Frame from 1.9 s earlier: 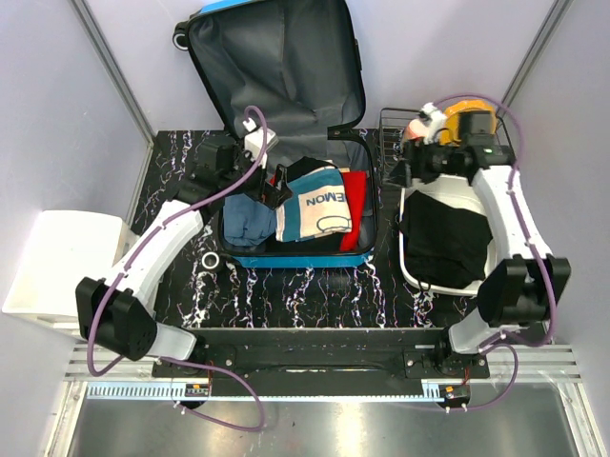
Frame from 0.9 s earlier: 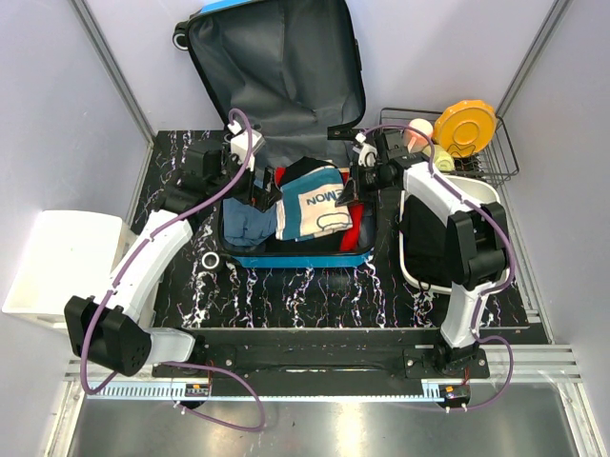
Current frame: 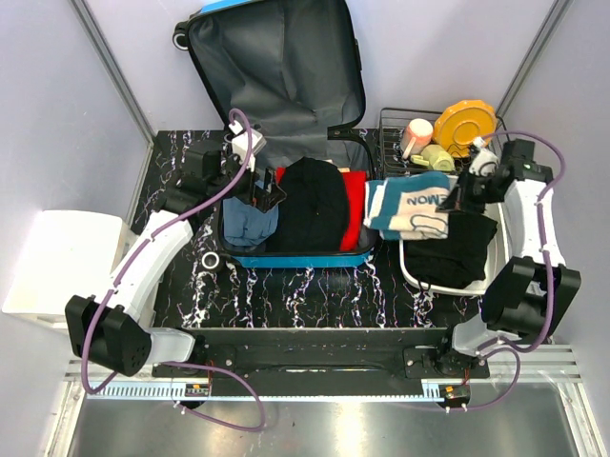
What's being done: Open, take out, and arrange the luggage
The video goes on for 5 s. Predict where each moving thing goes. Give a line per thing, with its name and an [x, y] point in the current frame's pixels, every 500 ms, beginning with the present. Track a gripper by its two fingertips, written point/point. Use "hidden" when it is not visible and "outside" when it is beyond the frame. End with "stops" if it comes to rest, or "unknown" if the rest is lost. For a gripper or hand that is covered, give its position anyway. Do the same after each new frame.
teal and cream lettered towel: [408, 207] [450, 225] stops
blue garment: [250, 212] [250, 212] [250, 212] [250, 212] [251, 212] [265, 195] [295, 196] [308, 205] [302, 210] [296, 215] [304, 201]
left gripper: [285, 196]/[274, 172] [288, 199]/[277, 172] [279, 205]/[272, 176] [254, 204]/[252, 172] [244, 204]/[245, 187] [257, 185]/[257, 178] [276, 171]/[275, 167] [283, 173]/[282, 169] [281, 179]/[279, 174] [278, 186]/[276, 179] [281, 183]/[266, 166]
right gripper: [437, 209]/[442, 204] [477, 231]/[481, 223] [454, 188]/[470, 159] [411, 179]/[426, 151] [394, 175]/[409, 147] [379, 172]/[398, 143] [371, 172]/[392, 141] [354, 181]/[373, 153] [327, 194]/[340, 174] [299, 208]/[307, 194] [306, 193]/[310, 184]

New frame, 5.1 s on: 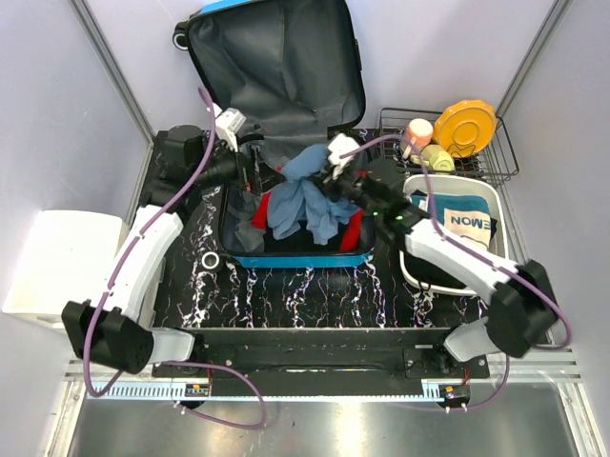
blue garment: [310, 193] [421, 193] [444, 240] [442, 241] [447, 240] stops
left gripper: [284, 180]/[262, 158] [283, 176]/[259, 154] [297, 183]/[272, 153] [295, 187]/[273, 157] [291, 196]/[276, 164] [294, 205]/[290, 173] [304, 223]/[312, 195] [289, 211]/[292, 192] [274, 198]/[273, 189] [275, 209]/[272, 199] [278, 216]/[275, 202]
right gripper: [315, 183]/[319, 174] [440, 188]/[440, 178] [450, 214]/[449, 204] [444, 206]/[446, 188] [445, 220]/[450, 188] [433, 241]/[439, 209] [434, 200]/[448, 170] [417, 194]/[431, 164] [399, 187]/[414, 159] [363, 190]/[381, 159] [328, 195]/[344, 163]

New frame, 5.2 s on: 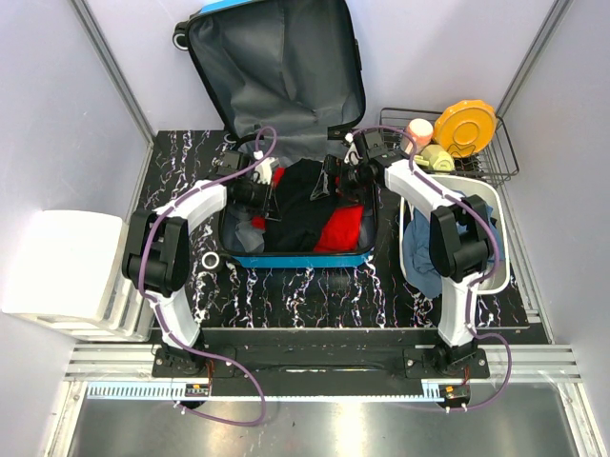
black garment: [298, 206] [297, 205] [330, 182] [377, 191] [415, 251] [446, 237] [452, 234] stops
red garment: [315, 209] [315, 209] [315, 209] [315, 209] [315, 209] [315, 209] [315, 209] [315, 209] [314, 208] [310, 203] [305, 200]
left gripper: [280, 220]/[276, 203] [279, 222]/[277, 197] [276, 209]/[270, 180] [278, 199]/[268, 168] [290, 204]/[280, 171] [294, 204]/[287, 170] [292, 213]/[294, 183] [300, 233]/[313, 216] [309, 239]/[324, 234] [307, 215]/[314, 211] [304, 207]/[310, 203]
right gripper: [311, 198]/[326, 166] [309, 193]/[320, 172] [338, 174]/[346, 163] [384, 182]/[391, 175] [429, 229]/[435, 221] [461, 209]/[466, 200] [474, 200]/[478, 176] [466, 186]/[477, 155] [437, 171]/[457, 143] [386, 173]/[406, 144] [343, 178]/[365, 149]

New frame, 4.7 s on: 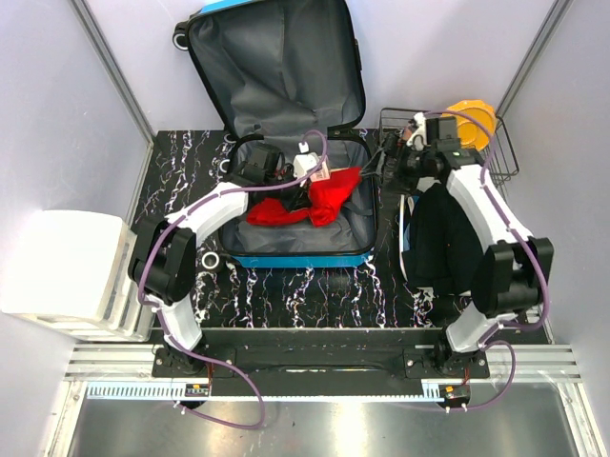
red garment: [307, 199] [304, 201] [319, 199] [366, 193] [372, 174] [480, 177] [458, 193] [435, 180] [435, 227] [444, 237] [447, 237]
left gripper: [305, 207]/[311, 203] [303, 208]/[308, 204] [301, 211]/[301, 201] [303, 214]/[289, 190] [302, 211]/[288, 187] [304, 210]/[288, 185] [304, 210]/[288, 184] [304, 209]/[289, 182] [301, 215]/[288, 188] stops
right gripper: [362, 174]/[383, 144] [338, 180]/[355, 159] [344, 177]/[351, 169] [369, 163]/[378, 156] [392, 140]/[400, 134] [489, 168]/[492, 158] [476, 183]/[477, 175] [465, 173]/[465, 165] [471, 234]/[458, 211] [480, 220]/[483, 183] [427, 241]/[420, 208]

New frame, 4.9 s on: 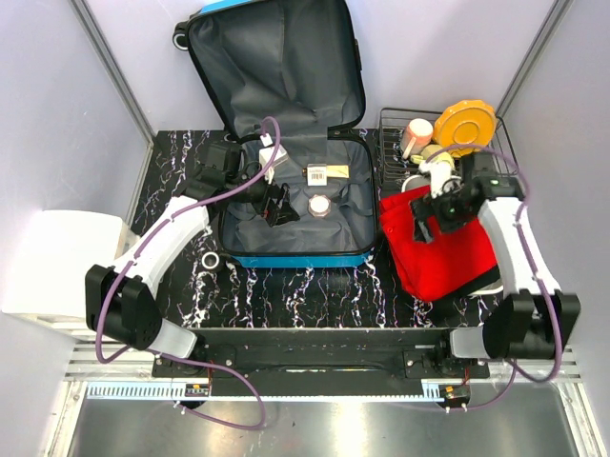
black garment: [453, 238] hidden hidden hidden hidden hidden hidden [496, 235] stops
red garment: [444, 238] [467, 233] [482, 233] [490, 233] stops
white laundry tub: [454, 234] [474, 231] [487, 232] [494, 232] stops
white plastic drawer unit: [82, 274] [82, 274] [82, 274] [82, 274] [85, 270] [99, 246] [114, 222] [116, 214] stops
left gripper: [298, 218]/[287, 189] [296, 220]/[288, 190] [230, 203]/[222, 172] [148, 208]/[144, 171] [94, 230]/[94, 188] [110, 211]/[110, 173] [125, 192]/[126, 158] [126, 169]/[125, 130] [145, 169]/[136, 128] [170, 180]/[153, 144] [187, 189]/[164, 156]
right gripper: [422, 241]/[415, 208] [457, 240]/[453, 208] [445, 215]/[448, 183] [421, 197]/[431, 164] [400, 183]/[410, 152] [396, 182]/[407, 150] [391, 181]/[403, 148] [375, 173]/[382, 140] [337, 178]/[332, 149] [312, 183]/[302, 158] [311, 162]/[311, 137]

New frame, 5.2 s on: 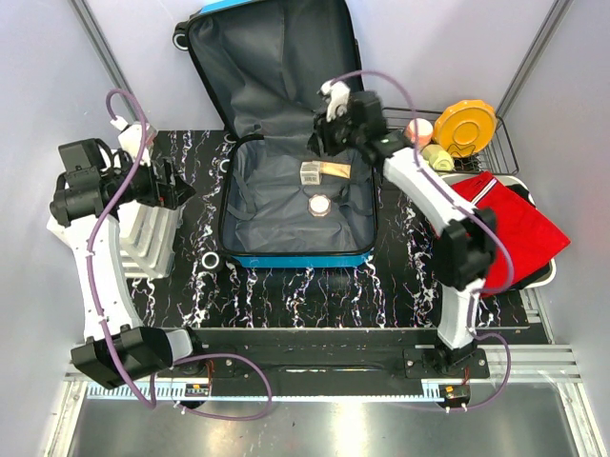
small white box: [310, 172] [310, 172] [310, 172] [307, 170] [303, 165] [301, 182] [273, 197] [265, 203] [229, 196] hidden hidden
left gripper: [194, 193]/[170, 162] [205, 199]/[180, 173] [206, 210]/[182, 186] [207, 213]/[184, 189] [219, 206]/[194, 182] [253, 194]/[224, 170] [267, 209]/[244, 187] [266, 209]/[249, 192] [233, 200]/[221, 187] [165, 205]/[158, 189] [87, 215]/[85, 195]
right gripper: [311, 152]/[315, 128] [306, 149]/[304, 119] [301, 181]/[290, 157] [302, 181]/[294, 158] [300, 179]/[299, 153] [293, 200]/[305, 173] [274, 218]/[275, 181] [269, 224]/[265, 185] [264, 223]/[268, 179] [270, 217]/[284, 172] [281, 211]/[304, 164]

